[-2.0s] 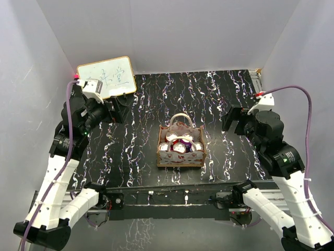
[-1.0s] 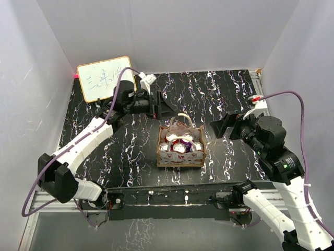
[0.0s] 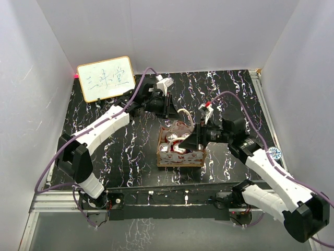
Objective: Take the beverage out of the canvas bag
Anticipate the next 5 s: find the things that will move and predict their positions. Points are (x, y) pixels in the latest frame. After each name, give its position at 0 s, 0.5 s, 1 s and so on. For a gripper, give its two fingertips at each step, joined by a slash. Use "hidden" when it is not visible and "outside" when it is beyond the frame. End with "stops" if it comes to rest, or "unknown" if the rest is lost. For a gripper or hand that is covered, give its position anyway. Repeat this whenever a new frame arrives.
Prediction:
patterned canvas bag: (181, 146) (180, 146) (173, 143) (171, 142) (171, 142) (173, 143) (175, 145) stops
purple soda can: (187, 141) hidden (175, 134) stops
red cola can: (171, 140) (170, 139) (163, 138) (161, 138) (161, 138) (162, 139) (164, 141) stops
red cola can: (179, 151) (178, 150) (174, 147) (172, 145) (174, 145) (175, 146) stops
purple soda can: (196, 150) (196, 150) hidden (186, 139) (186, 138) (188, 139) (190, 140) stops
robot's left gripper: (180, 118)/(181, 118) (167, 111)/(167, 111) (158, 110)/(158, 110) (163, 111)/(163, 111) (162, 114)/(162, 114) (163, 115)/(163, 116) (163, 115)/(163, 116) (163, 115)/(163, 116) (160, 114)/(160, 114) (156, 115)/(157, 115) (155, 115)/(155, 115)
robot's right gripper: (178, 145)/(183, 141) (163, 149)/(167, 146) (161, 149)/(166, 146) (172, 163)/(179, 161) (172, 160)/(180, 159) (179, 150)/(192, 147) (176, 133)/(191, 129) (175, 136)/(186, 130) (173, 135)/(183, 127) (170, 137)/(181, 127) (170, 137)/(180, 129)

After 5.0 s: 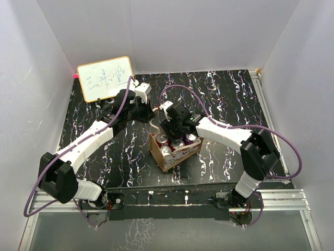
purple soda can: (176, 135) (177, 133) (177, 129) (177, 117) (200, 95) (224, 96) stops
robot's right gripper: (171, 137)/(180, 129) (169, 133)/(180, 126) (170, 124)/(182, 118) (172, 110)/(186, 104) (199, 86)/(214, 84) (220, 90)/(233, 91) (220, 87)/(231, 89) (219, 89)/(231, 91) (217, 87)/(231, 89) (214, 113)/(230, 115) (208, 114)/(223, 116)

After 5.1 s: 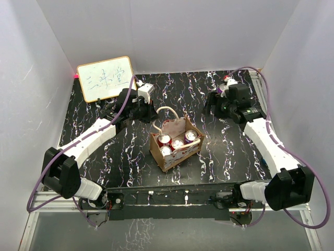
red cola can: (164, 141) (164, 141) (164, 141) (164, 141) (164, 141) (164, 141) (164, 141) (164, 140) (167, 138) (179, 131) hidden
robot's right gripper: (202, 112)/(217, 113) (163, 130)/(176, 124) (160, 141)/(172, 133) (160, 143)/(173, 135) (158, 145)/(171, 136) (158, 143)/(171, 136) (159, 143)/(170, 136) (159, 141)/(171, 134) (163, 136)/(176, 130) (175, 128)/(189, 123) (195, 117)/(212, 113)

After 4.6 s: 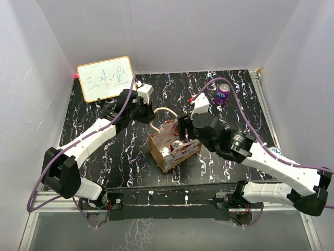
red cola can: (183, 130) hidden hidden hidden hidden (241, 97) (239, 95) (239, 94) (241, 94) (241, 94) hidden
robot's right gripper: (178, 126)/(192, 121) (202, 114)/(219, 111) (217, 116)/(233, 118) (231, 108)/(245, 113) (243, 104)/(254, 110) (243, 88)/(254, 94) (240, 88)/(251, 93) (238, 87)/(250, 93) (241, 83)/(257, 91) (225, 106)/(239, 113) (177, 114)/(191, 111)

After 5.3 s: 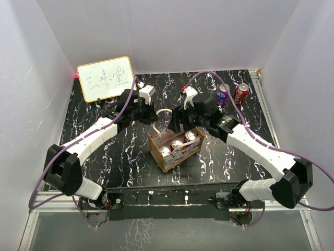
red cola can: (177, 146) (177, 146) (177, 146) hidden (174, 146) (175, 143) (180, 134) (188, 122) (199, 111) (216, 107) (229, 106)
robot's right gripper: (168, 126)/(180, 121) (167, 142)/(177, 135) (169, 147)/(181, 138) (170, 150)/(183, 141) (171, 150)/(182, 142) (171, 144)/(183, 137) (171, 135)/(183, 128) (172, 121)/(186, 114) (195, 103)/(212, 99) (221, 95)/(236, 97) (228, 98)/(241, 101)

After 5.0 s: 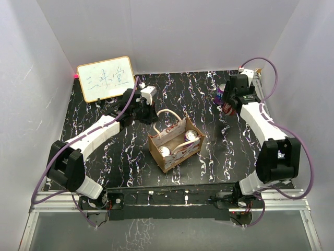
red cola can: (229, 106) (227, 112) (225, 111) (224, 110) (225, 109) hidden (225, 109) stops
robot's right gripper: (228, 98)/(241, 101) (224, 105)/(237, 107) (223, 104)/(235, 106) (219, 103)/(235, 105) (216, 98)/(234, 100) (177, 122)/(191, 116) (178, 135)/(189, 129) (181, 137)/(196, 128) (184, 142)/(200, 133) (186, 141)/(198, 134) (184, 140)/(197, 134)

